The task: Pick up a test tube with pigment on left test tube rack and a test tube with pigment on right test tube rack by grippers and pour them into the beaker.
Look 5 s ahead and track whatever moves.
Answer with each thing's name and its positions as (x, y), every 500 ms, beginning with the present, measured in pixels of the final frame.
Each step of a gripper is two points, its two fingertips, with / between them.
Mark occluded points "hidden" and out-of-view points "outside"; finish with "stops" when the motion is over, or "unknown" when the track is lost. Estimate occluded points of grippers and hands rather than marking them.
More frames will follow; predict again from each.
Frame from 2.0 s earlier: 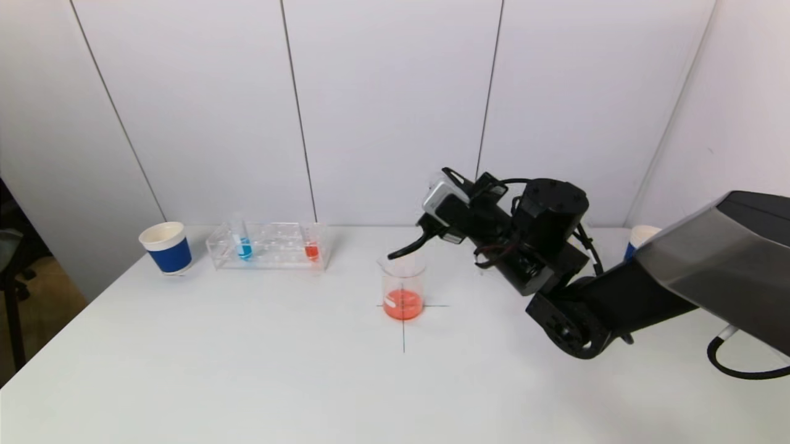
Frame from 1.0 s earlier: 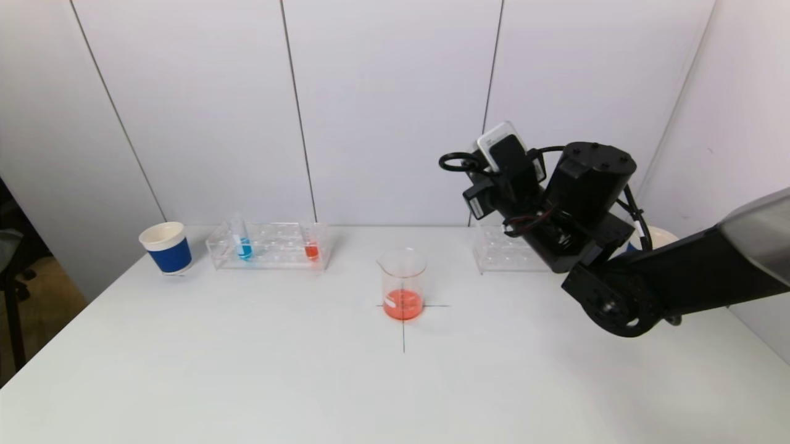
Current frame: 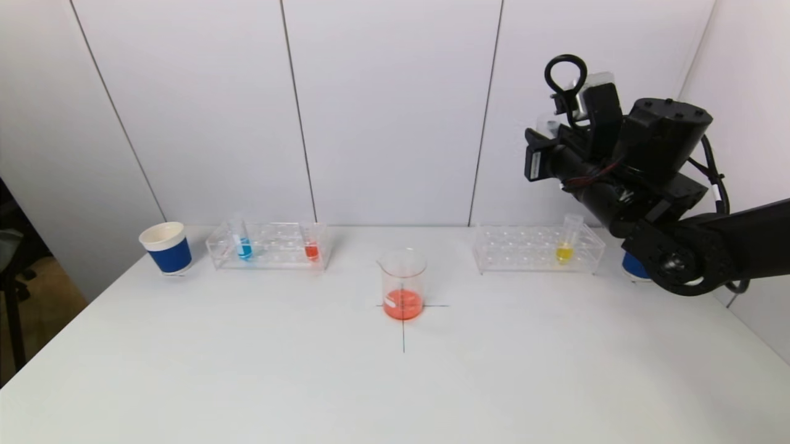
empty clear test tube: (544, 148) (578, 154) (622, 159) (671, 162) (689, 174) (675, 184) (667, 193) (667, 207) (666, 221) (664, 228) (663, 233)
robot's right gripper: (538, 127)/(555, 124) (568, 132)/(584, 130) (627, 126)/(645, 126) (682, 133)/(700, 133) (685, 150)/(702, 151) (670, 159)/(685, 161) (664, 167)/(678, 169) (665, 183)/(679, 185) (663, 199)/(678, 201) (663, 204)/(678, 206) (663, 208)/(677, 210)

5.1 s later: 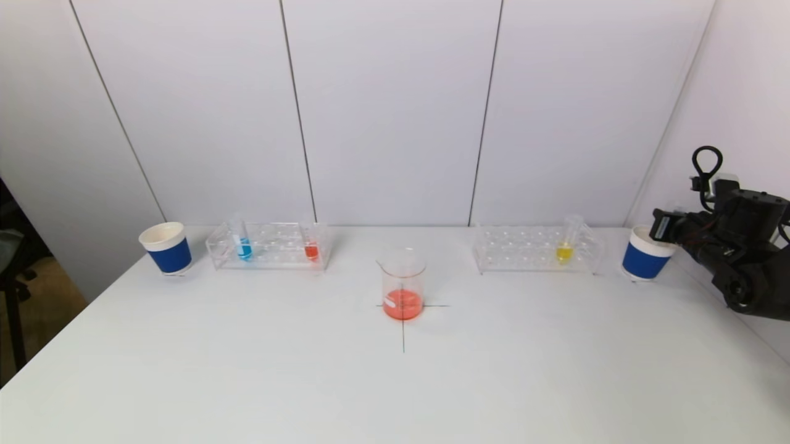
robot's right gripper: (663, 208)/(677, 211) (665, 208)/(680, 211) (660, 209)/(684, 213) (647, 205)/(703, 214) (648, 203)/(705, 213) (656, 191)/(716, 200) (680, 162)/(744, 172) (711, 147)/(781, 154) (708, 179)/(785, 186) (756, 229)/outside outside

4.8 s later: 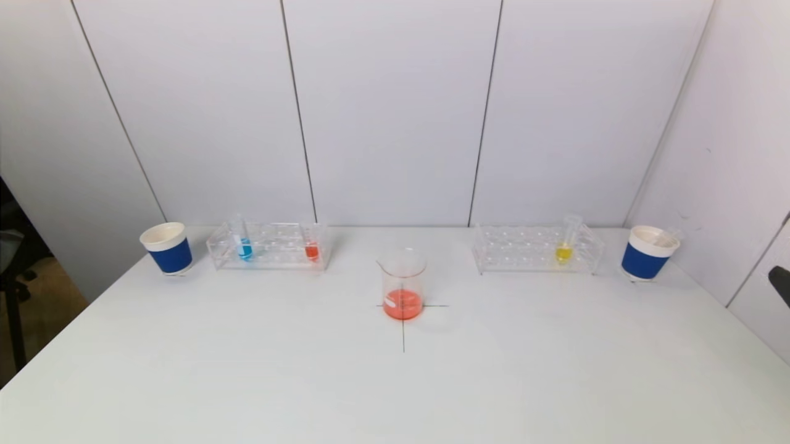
robot's left gripper: outside outside outside outside outside outside outside outside outside outside (63, 130)/(147, 128)

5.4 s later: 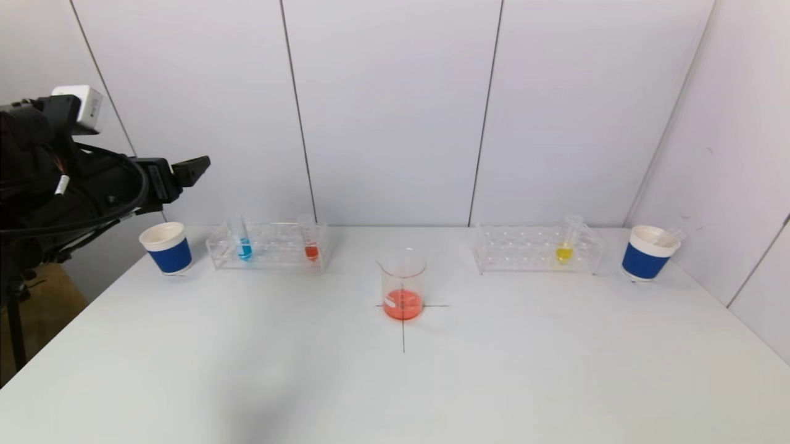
robot's left gripper: (132, 156)/(197, 153) (170, 180)/(223, 181) (186, 197)/(233, 200) (197, 206)/(241, 210) (204, 212)/(247, 216) (206, 216)/(249, 220) (207, 216)/(249, 220) (207, 214)/(249, 218) (218, 215)/(260, 220) stops

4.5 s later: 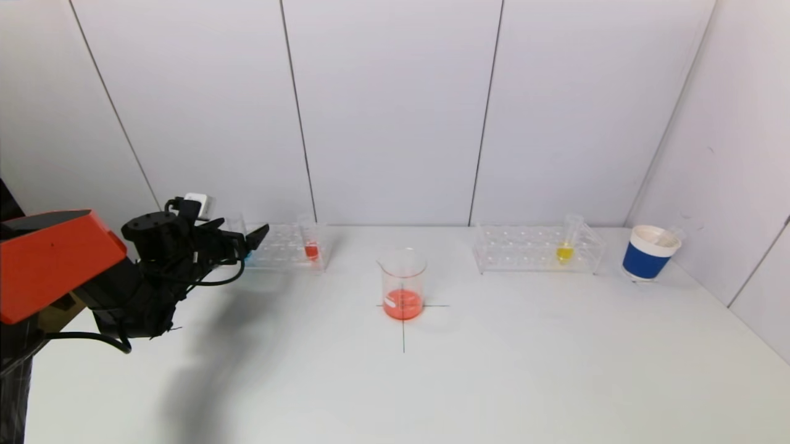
test tube with blue pigment: (241, 238) (241, 238) (241, 238) (241, 238) (241, 238) (240, 237) (239, 237) (239, 237) (239, 233) (236, 224) (232, 213)
robot's left gripper: (221, 217)/(262, 221) (217, 216)/(258, 220) (216, 216)/(257, 220) (216, 216)/(258, 220) (216, 217)/(258, 221) (224, 217)/(246, 219) (230, 218)/(239, 218) (230, 218)/(239, 219) (229, 214)/(238, 215) (226, 204)/(235, 204) (221, 192)/(231, 193)

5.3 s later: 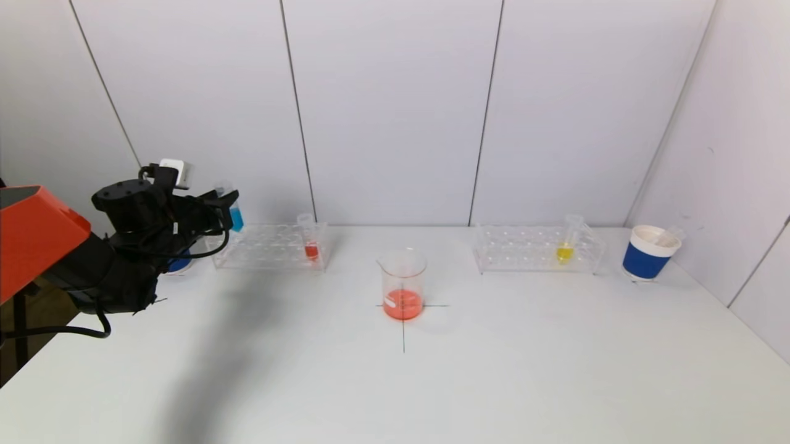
test tube with blue pigment: (230, 207) (227, 187) (242, 164) (271, 147) (300, 140) (325, 138) (346, 144) (363, 152) (376, 163) (383, 176) (388, 183)
robot's left gripper: (219, 186)/(229, 187) (214, 167)/(224, 168) (228, 134)/(239, 136) (261, 119)/(273, 123) (302, 112)/(313, 119) (324, 108)/(335, 116) (352, 121)/(360, 132) (371, 130)/(378, 143) (385, 143)/(390, 156) (393, 158)/(397, 172) (398, 165)/(403, 178)

